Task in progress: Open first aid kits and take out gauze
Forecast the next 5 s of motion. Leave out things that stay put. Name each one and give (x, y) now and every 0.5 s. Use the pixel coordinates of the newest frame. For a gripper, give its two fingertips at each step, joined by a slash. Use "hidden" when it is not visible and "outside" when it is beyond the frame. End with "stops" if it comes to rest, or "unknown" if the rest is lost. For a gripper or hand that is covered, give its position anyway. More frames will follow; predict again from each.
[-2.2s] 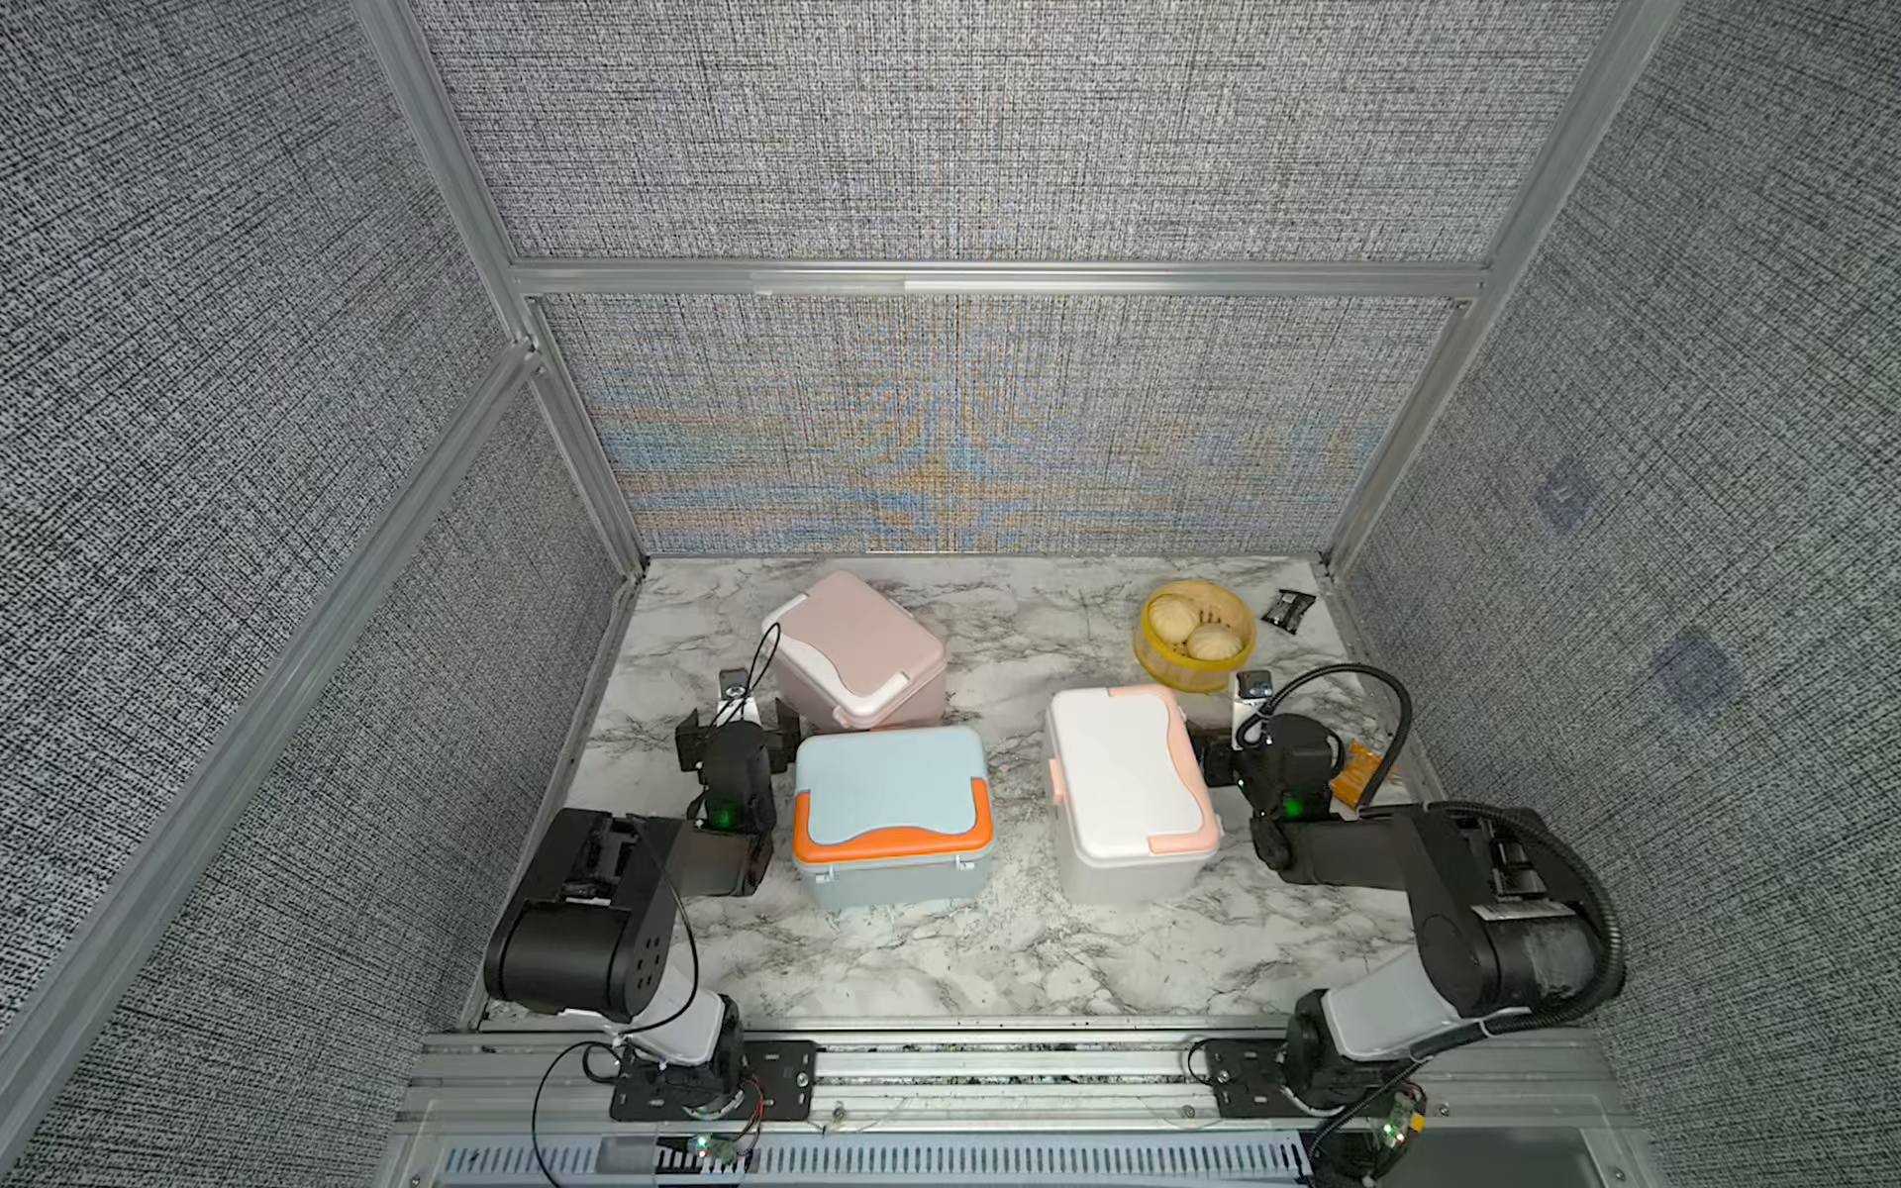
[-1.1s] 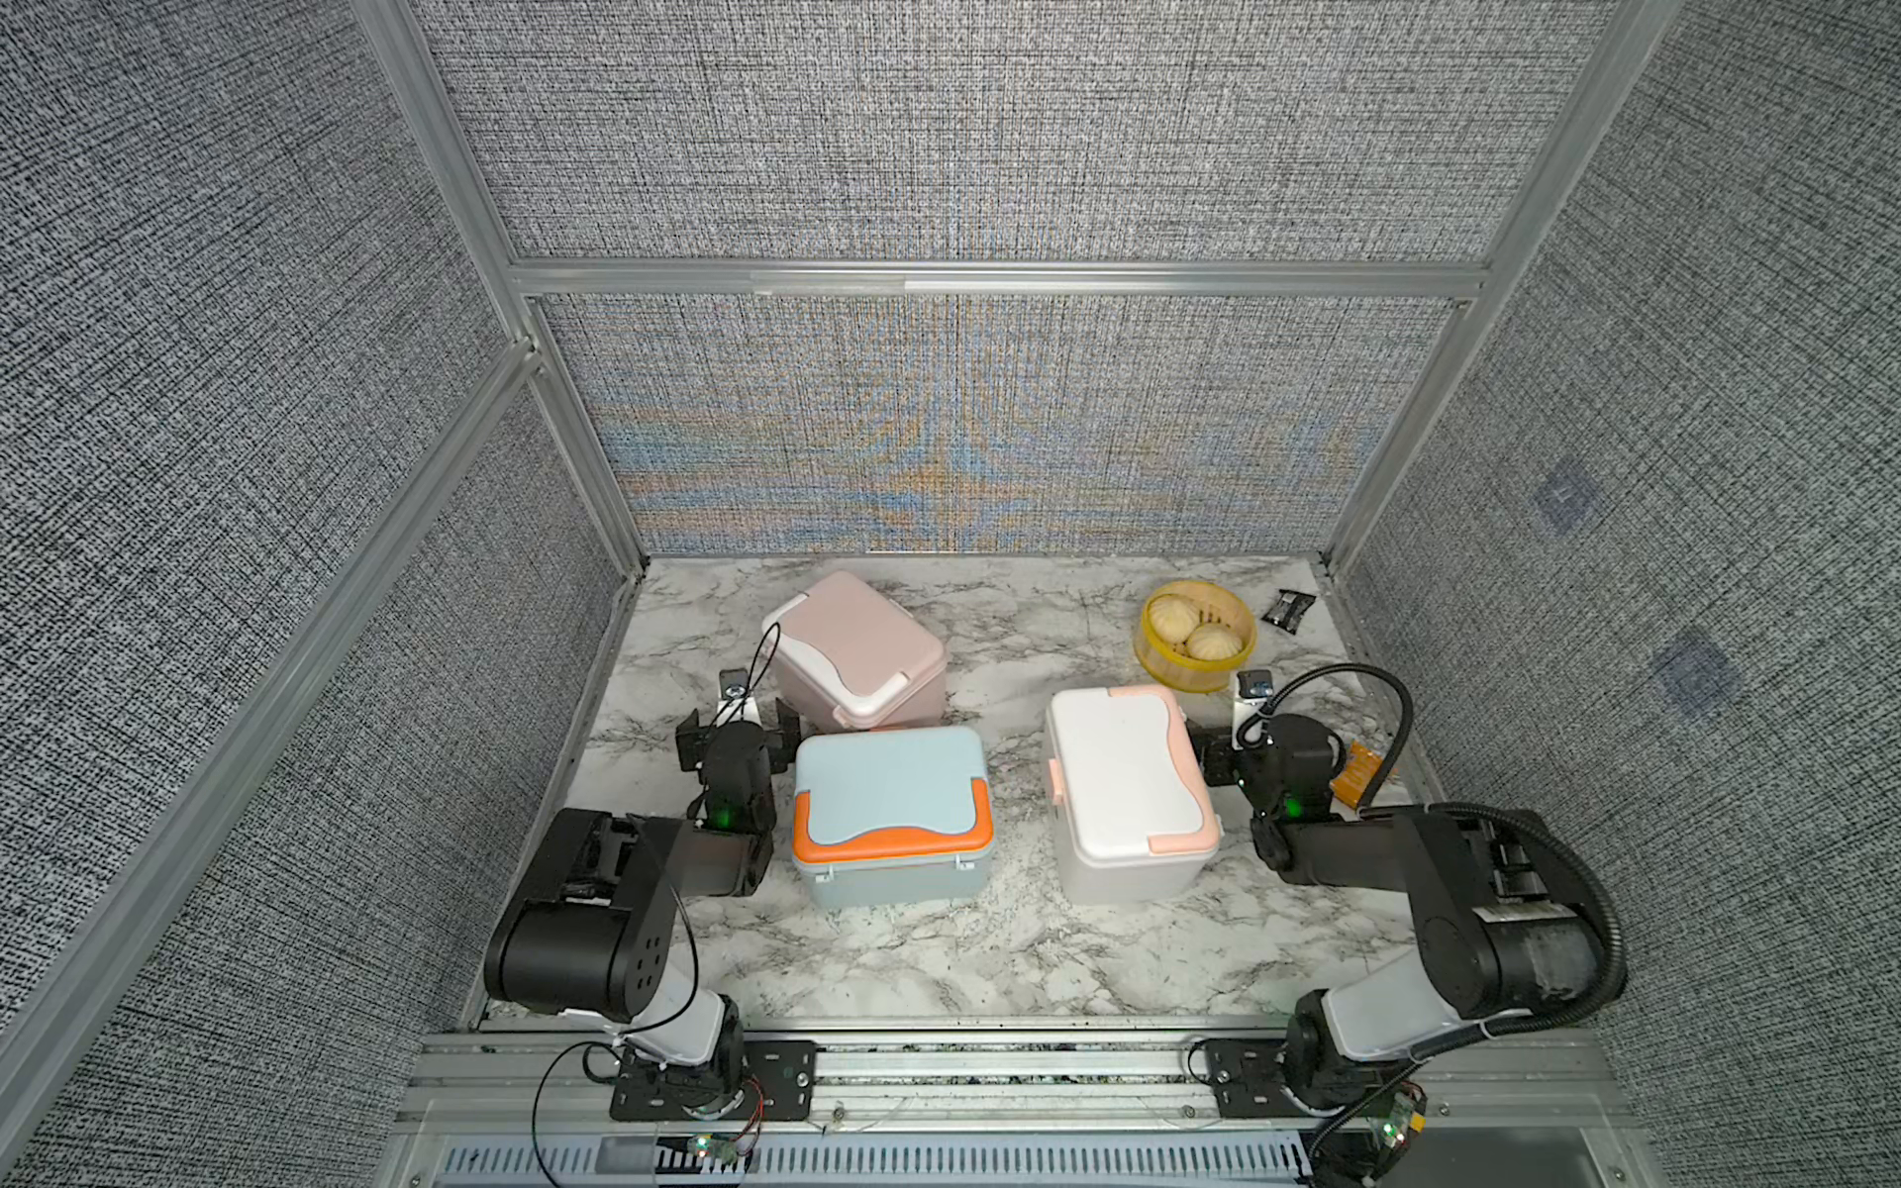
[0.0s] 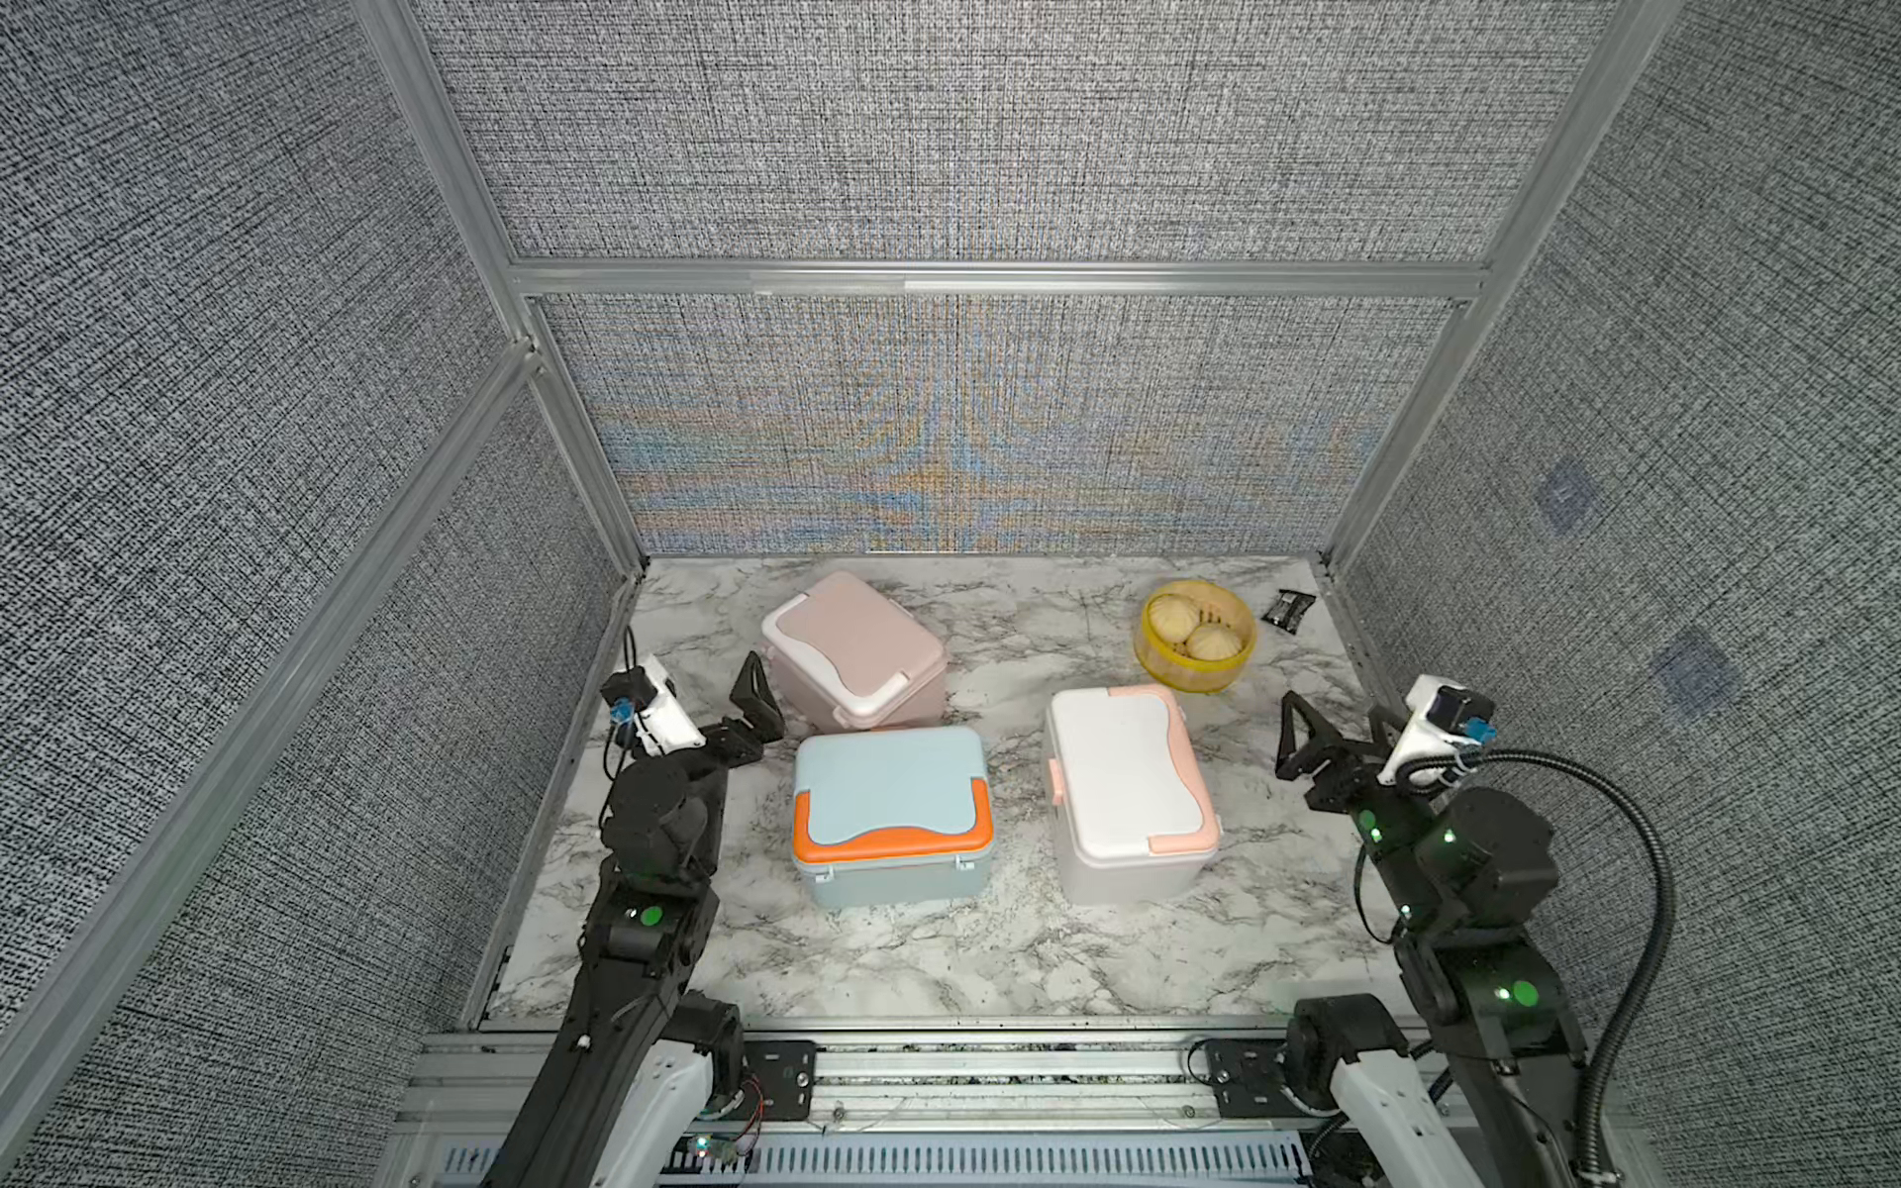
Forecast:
pink first aid box: (855, 653) (855, 653) (855, 653) (855, 652) (847, 635) (826, 595) (814, 570) stops
blue first aid box with orange handle: (894, 814) (894, 814) (894, 814) (891, 809) (892, 776) (902, 703) (912, 657) stops
robot's left gripper: (673, 681)/(753, 657) (752, 740)/(811, 715) (744, 800)/(802, 760) (768, 873)/(822, 827) (814, 831)/(854, 783) (828, 712)/(863, 666) (839, 697)/(874, 650) (862, 747)/(914, 716) (1005, 795)/(1052, 772) (1046, 803)/(1068, 777) (1054, 796)/(1067, 773)
robot's right gripper: (1287, 694)/(1369, 708) (1211, 748)/(1270, 763) (1097, 826)/(1139, 807) (936, 905)/(994, 852) (923, 836)/(992, 797) (916, 730)/(984, 709) (919, 684)/(989, 668) (1051, 724)/(1127, 715) (1123, 745)/(1189, 754) (1120, 755)/(1175, 761) (1118, 771)/(1186, 762)

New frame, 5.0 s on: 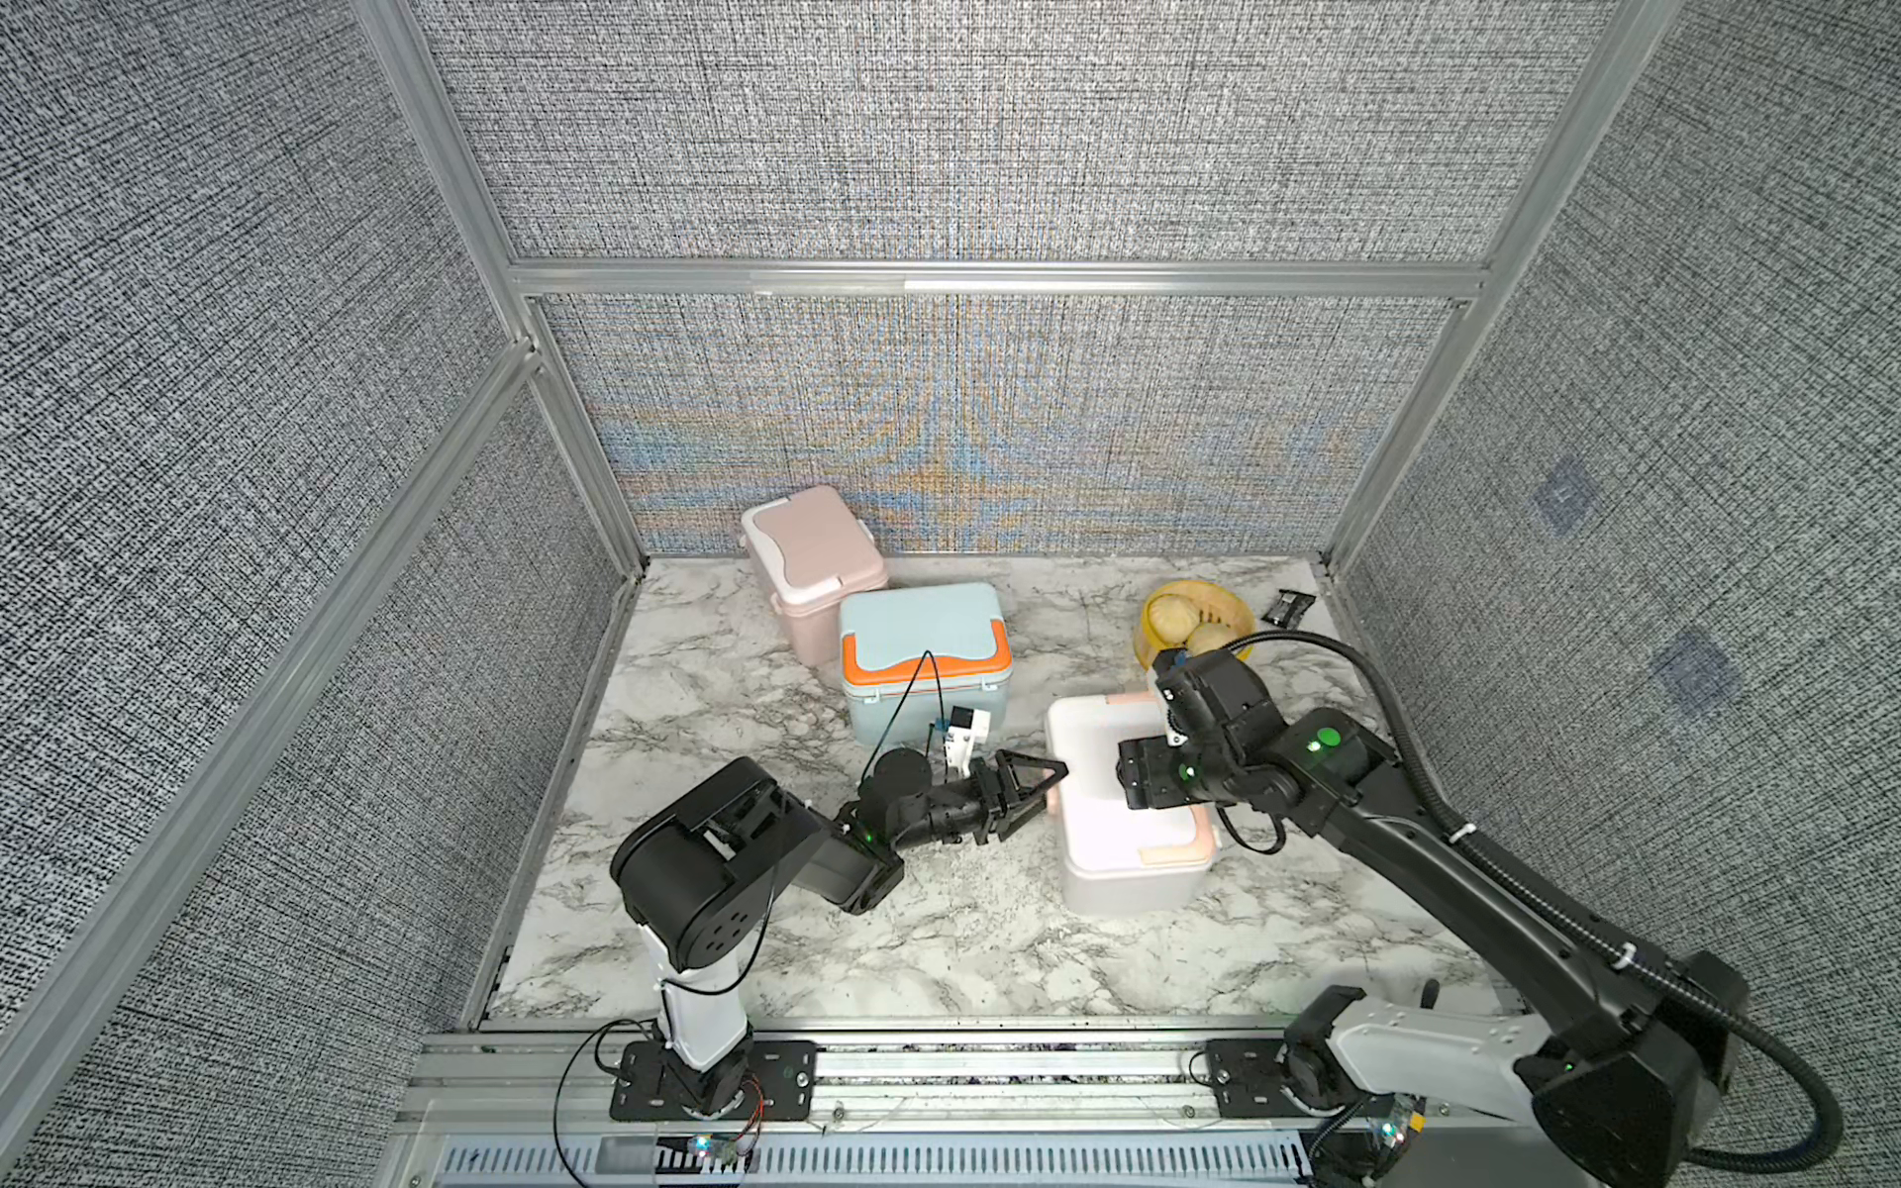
white first aid box with peach trim: (1132, 802) (1138, 803) (1145, 805) (1146, 805) (1149, 805) (1152, 805) (1152, 805) (1152, 805) (1158, 803) stops
robot's left gripper: (1054, 796)/(1067, 773) (1057, 795)/(1068, 772) (1069, 794)/(1081, 771) (1066, 800)/(1078, 773) (1069, 799)/(1081, 774) (1077, 797)/(1091, 770) (1072, 802)/(1087, 772) (1060, 774)/(1066, 750) (1082, 789)/(1094, 764) (1094, 791)/(1106, 766) (1113, 795)/(1125, 771)
robot's right gripper: (1118, 771)/(1186, 762) (1121, 781)/(1184, 774) (1102, 775)/(1127, 771) (1089, 760)/(1108, 758) (1108, 778)/(1133, 776) (1094, 776)/(1108, 775) (1089, 769)/(1100, 768) (1095, 777)/(1114, 775) (1137, 808)/(1159, 808) (1136, 799)/(1156, 799) (1209, 802)/(1272, 821)

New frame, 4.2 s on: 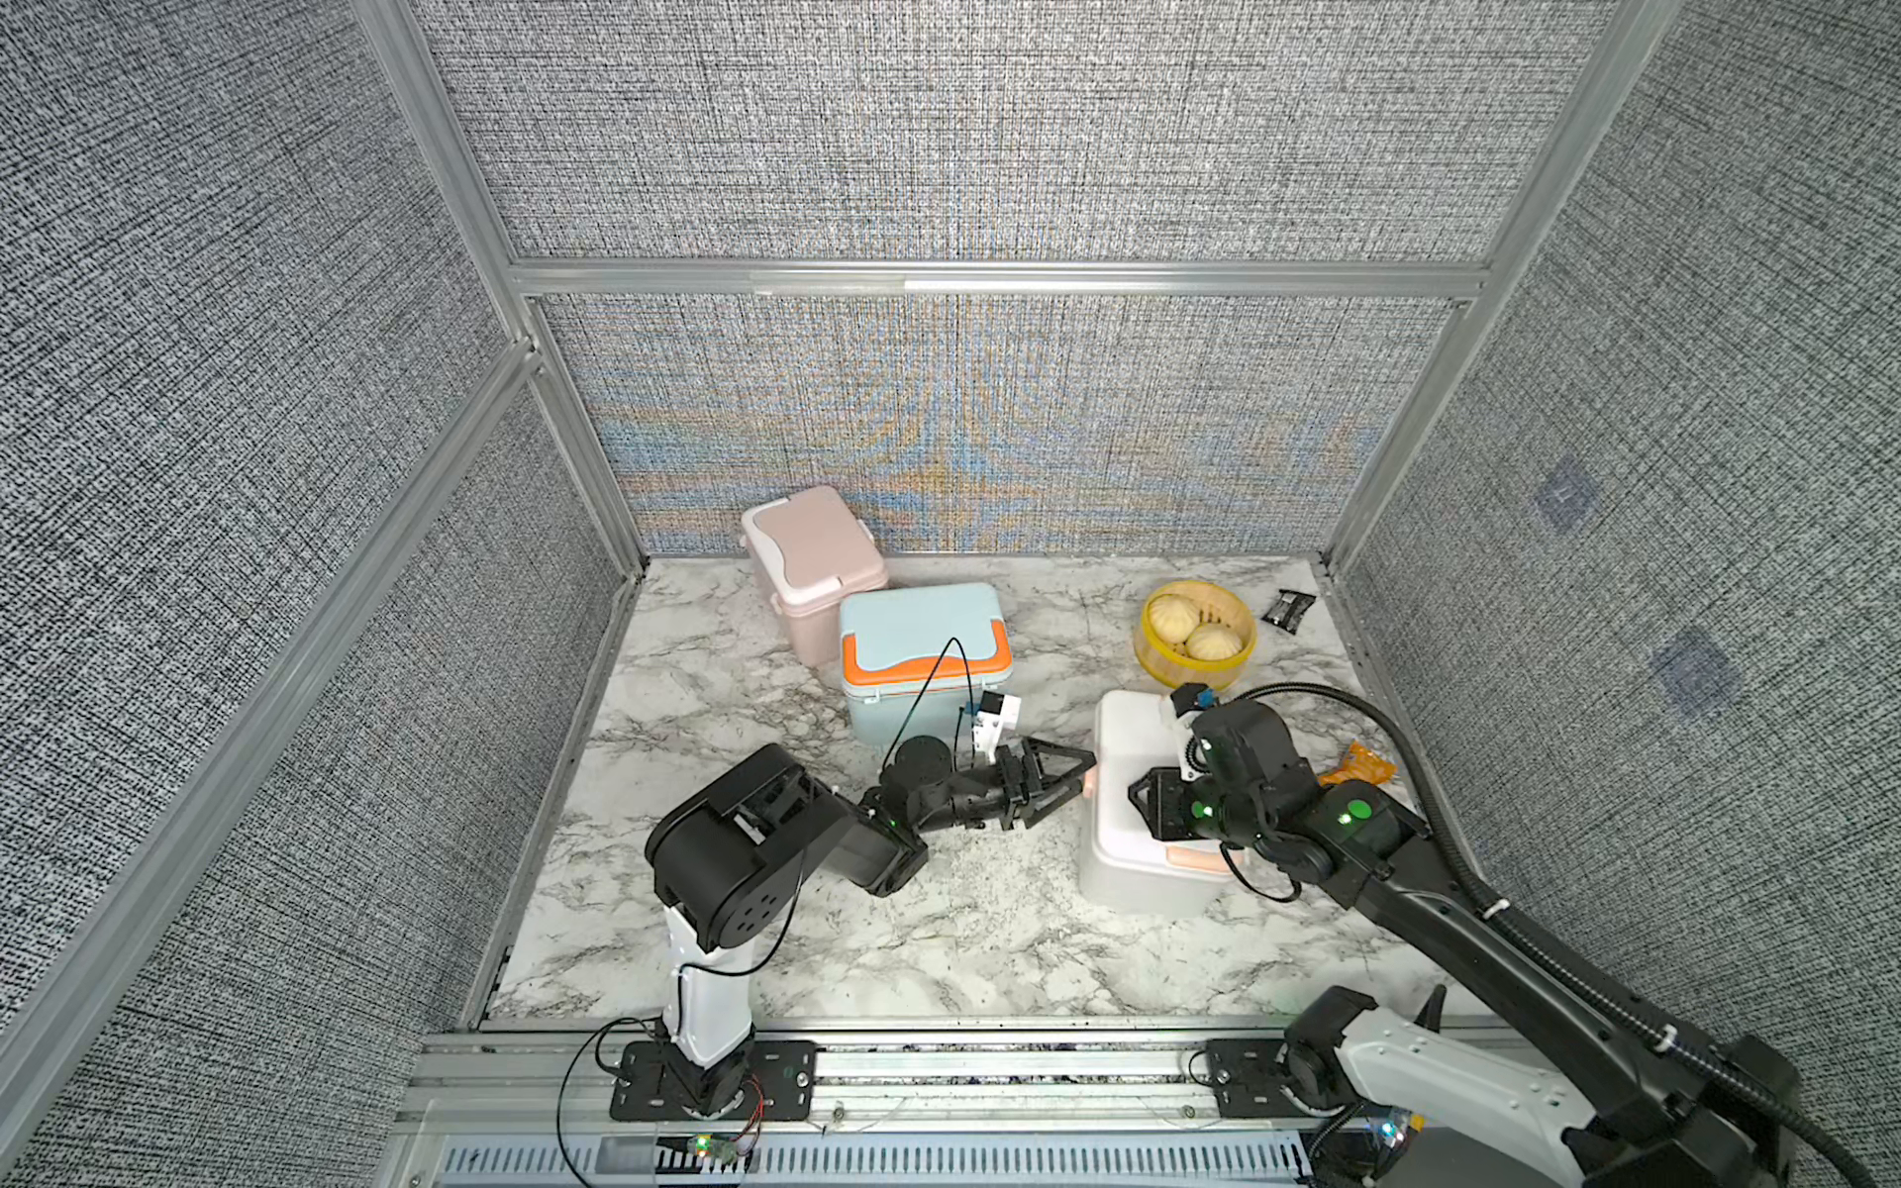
robot's left gripper: (1084, 787)/(1096, 763) (1101, 791)/(1113, 765) (1113, 800)/(1126, 775) (1108, 796)/(1121, 770) (1092, 806)/(1106, 778) (1073, 810)/(1085, 781) (1058, 802)/(1068, 776) (1046, 806)/(1059, 776) (1034, 762)/(1080, 749) (1006, 801)/(1078, 807) (975, 810)/(1046, 815)
robot's right gripper: (1130, 801)/(1151, 801) (1150, 803)/(1189, 805) (1210, 808)/(1270, 833) (1201, 773)/(1243, 787) (1188, 764)/(1224, 774) (1175, 767)/(1210, 776) (1167, 768)/(1203, 778) (1169, 799)/(1224, 813) (1156, 791)/(1211, 805) stops

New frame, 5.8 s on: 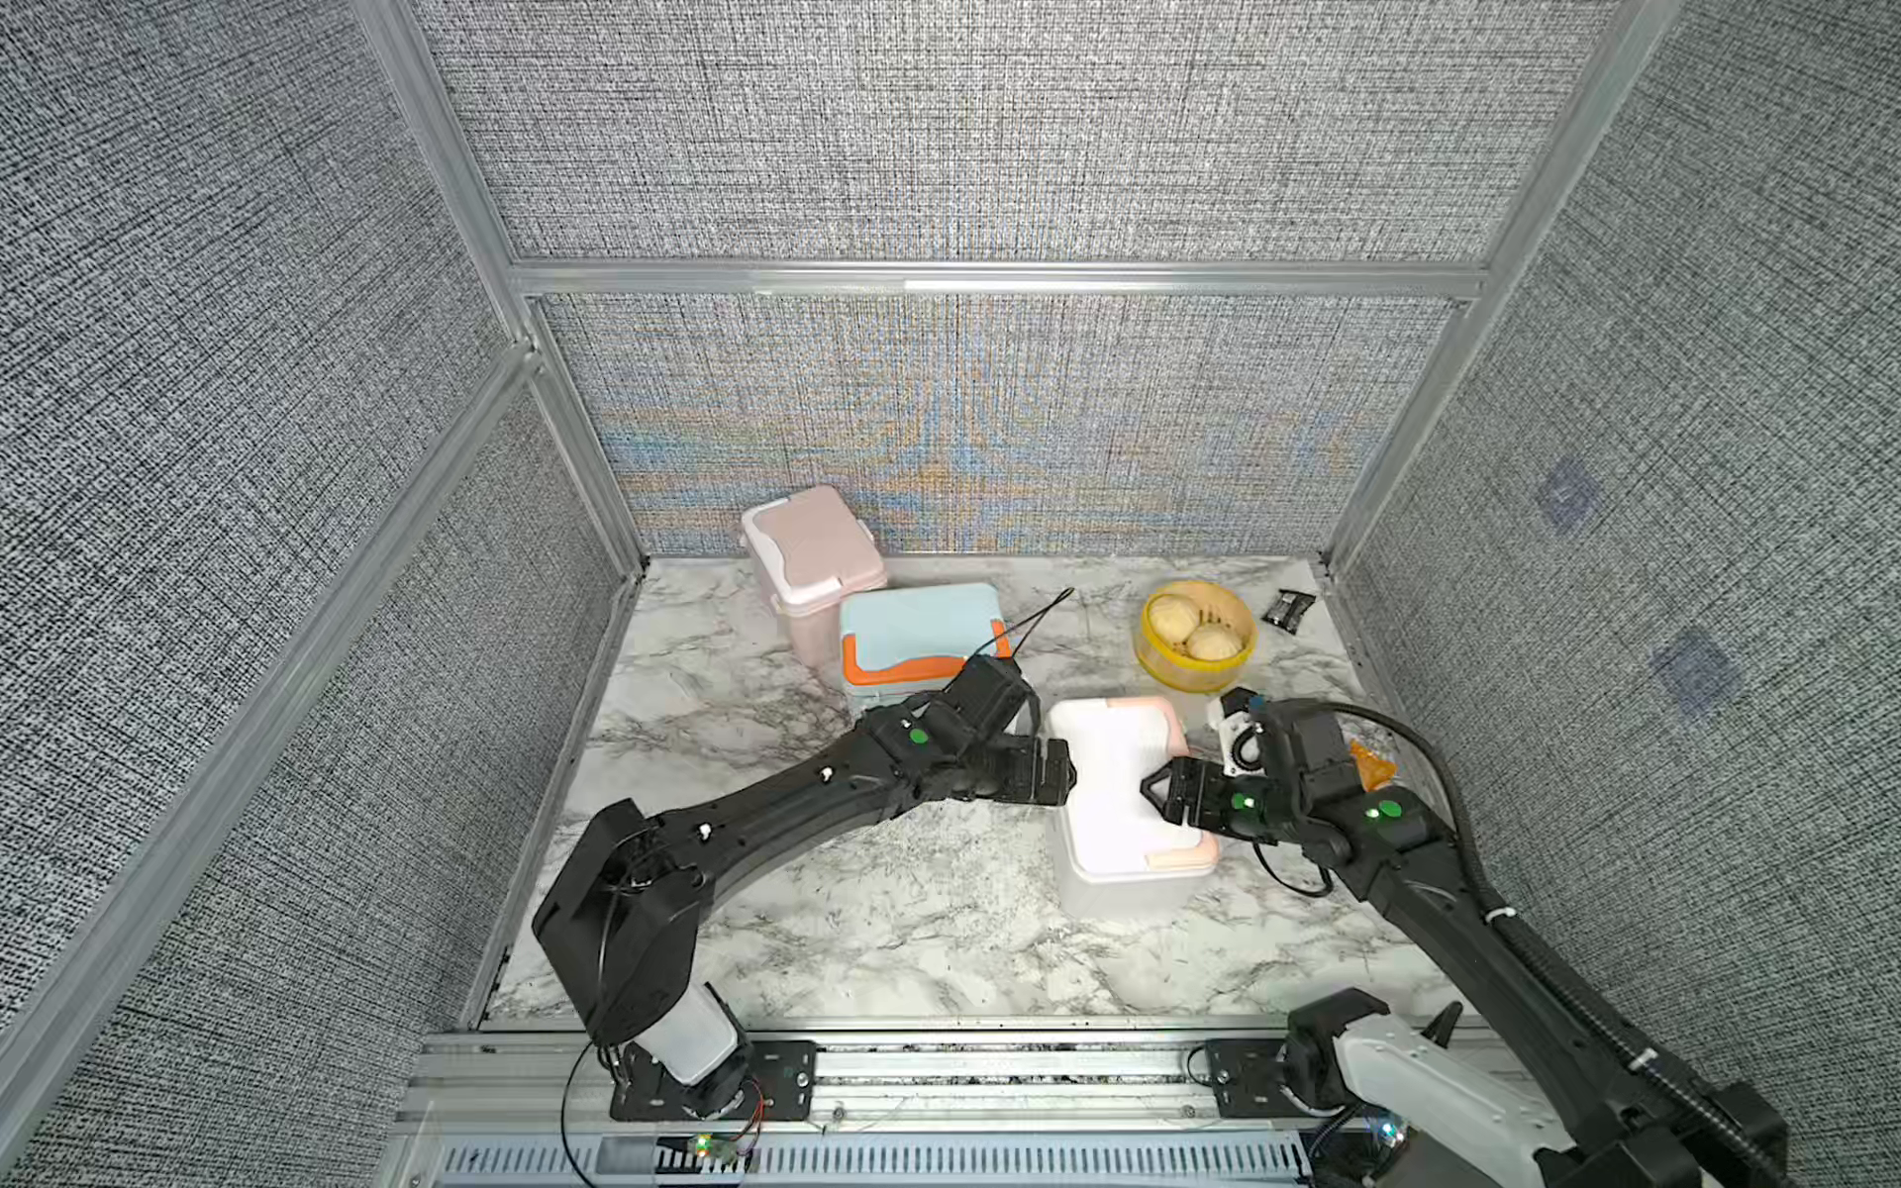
white first aid box with peach trim: (1132, 805) (1126, 808) (1120, 808) (1102, 805) (1093, 803) (1089, 803) (1082, 806) (1077, 797) (1099, 796) (1121, 796) (1128, 796)
robot's left gripper: (998, 775)/(1073, 779) (952, 788)/(1027, 789) (955, 786)/(1021, 779) (1013, 783)/(1064, 778) (1013, 786)/(1065, 780) (1019, 777)/(1071, 767) (1018, 778)/(1062, 758) (1090, 719)/(1128, 702) (1212, 693)/(1264, 683) (1164, 683)/(1242, 694) (1048, 711)/(1117, 727)
robot's right gripper: (1143, 790)/(1195, 803) (1140, 790)/(1191, 802) (1152, 794)/(1205, 808) (1144, 774)/(1167, 782) (1132, 772)/(1154, 779) (1128, 768)/(1150, 775) (1107, 764)/(1139, 773) (1141, 764)/(1202, 782) (1274, 761)/(1352, 797) (1288, 770)/(1371, 805) (1271, 770)/(1355, 797)

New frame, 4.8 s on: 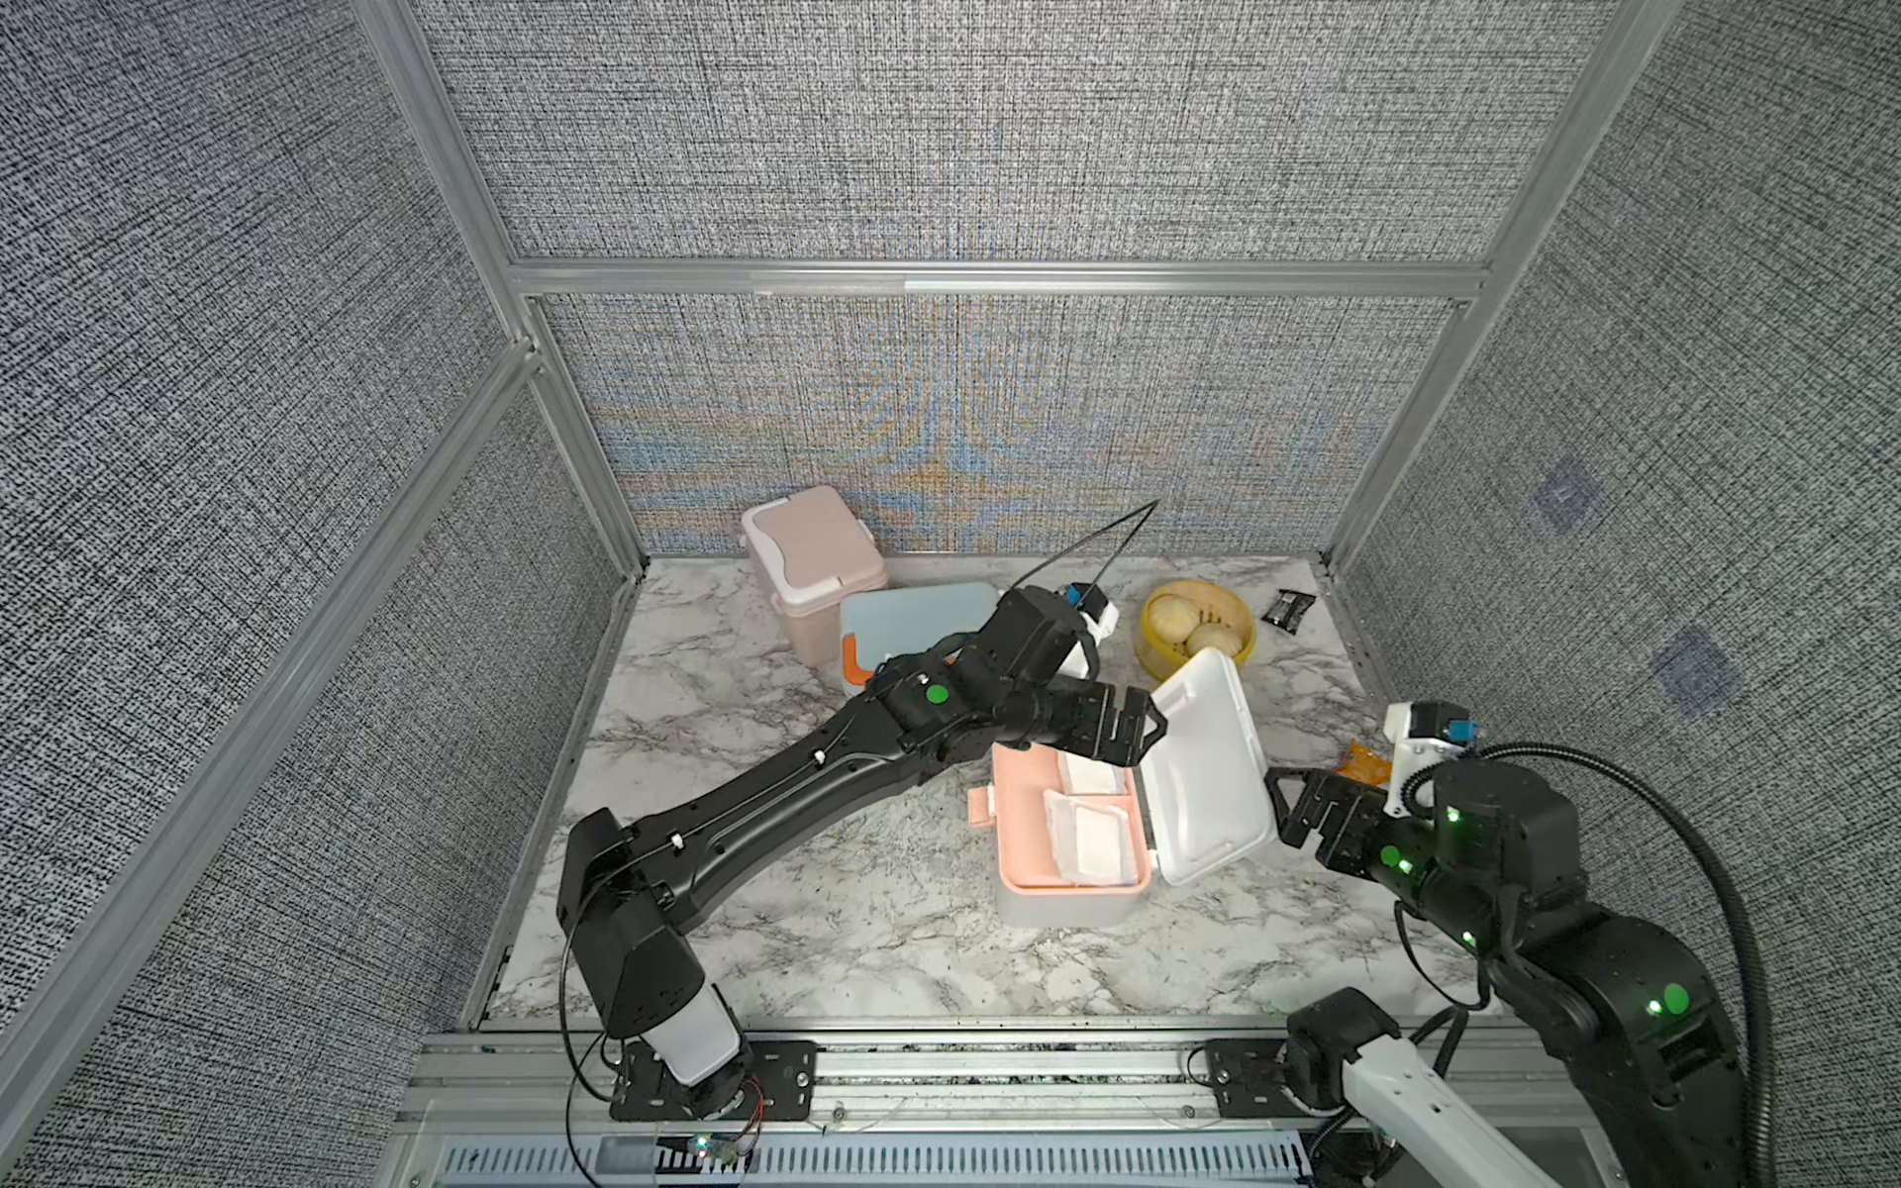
white gauze packet: (1093, 760) (1093, 760) (1093, 760) (1093, 760) (1093, 760) (1090, 757) (959, 692) (740, 707) hidden hidden hidden
robot's left gripper: (1082, 706)/(1161, 725) (1043, 713)/(1096, 725) (1044, 728)/(1089, 738) (1054, 751)/(1078, 756) (1061, 749)/(1075, 752) (1069, 732)/(1071, 733) (928, 681)/(932, 681) (686, 717)/(689, 714) (642, 776)/(643, 772) (630, 783)/(635, 761) (658, 767)/(683, 695)
robot's right gripper: (1270, 771)/(1349, 796) (1310, 767)/(1399, 802) (1258, 773)/(1330, 785) (1209, 785)/(1249, 787) (1192, 792)/(1229, 793) (1188, 794)/(1225, 796) (1172, 798)/(1220, 799) (1156, 797)/(1203, 799) (1145, 796)/(1191, 798) (1135, 796)/(1181, 797) (1130, 799)/(1189, 800)

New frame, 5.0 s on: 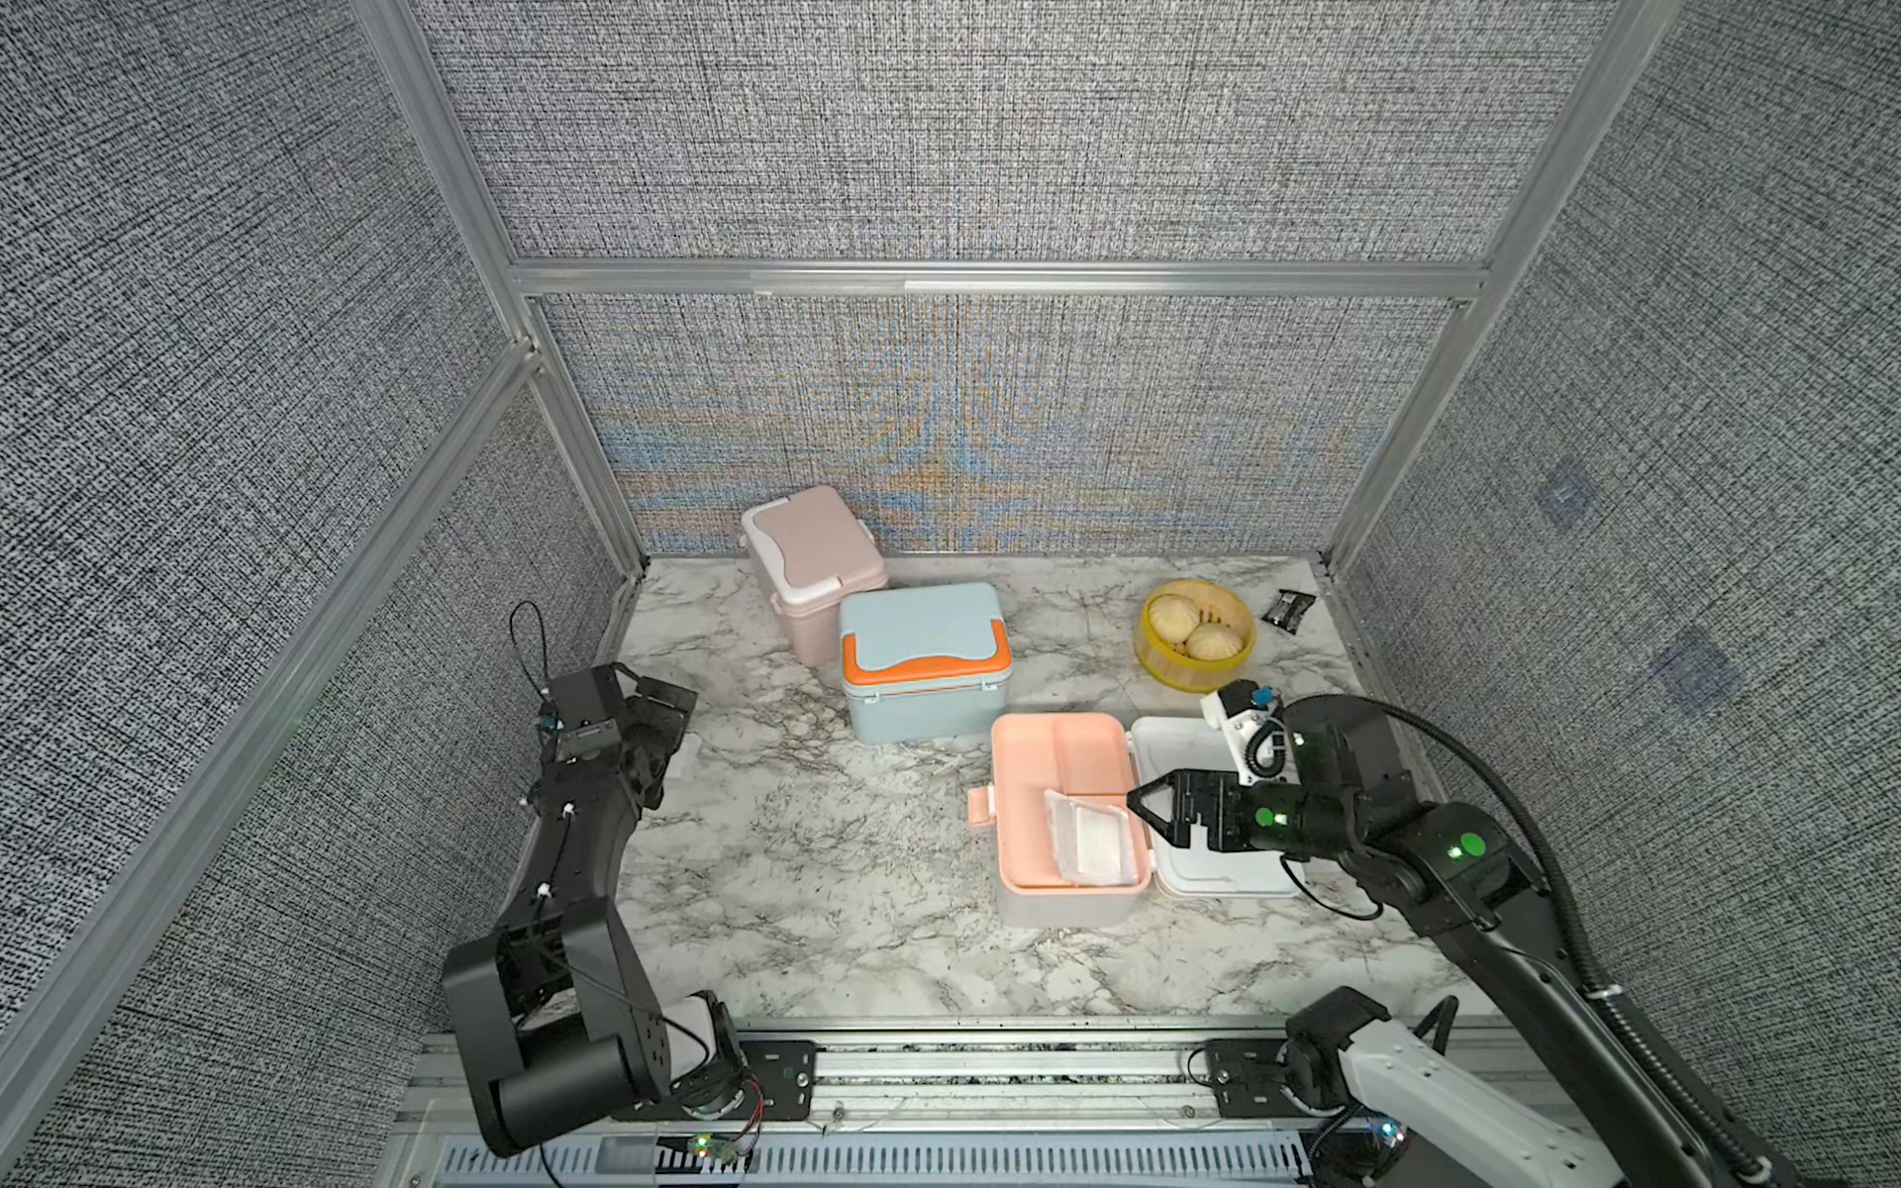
white gauze packet: (1090, 841) (1090, 841) (1090, 841) (1091, 840) (1083, 825) (981, 760) (777, 711) (763, 748) hidden hidden (746, 745)
robot's left gripper: (658, 767)/(683, 695) (796, 735)/(852, 687) (985, 806)/(1054, 808) (1049, 840)/(1089, 843) (1071, 832)/(1074, 832) (965, 752)/(968, 752) (753, 731)/(755, 729) (755, 754)/(756, 751) (736, 766)/(736, 764) (739, 784)/(743, 736) (732, 741)/(755, 669)
robot's right gripper: (1130, 799)/(1189, 800) (1141, 796)/(1205, 800) (1159, 795)/(1230, 807) (1160, 799)/(1231, 810) (1155, 796)/(1225, 808) (1144, 789)/(1210, 798) (1128, 785)/(1190, 794) (1125, 786)/(1186, 795) (1123, 789)/(1184, 796) (1126, 785)/(1187, 792) (1155, 777)/(1218, 784)

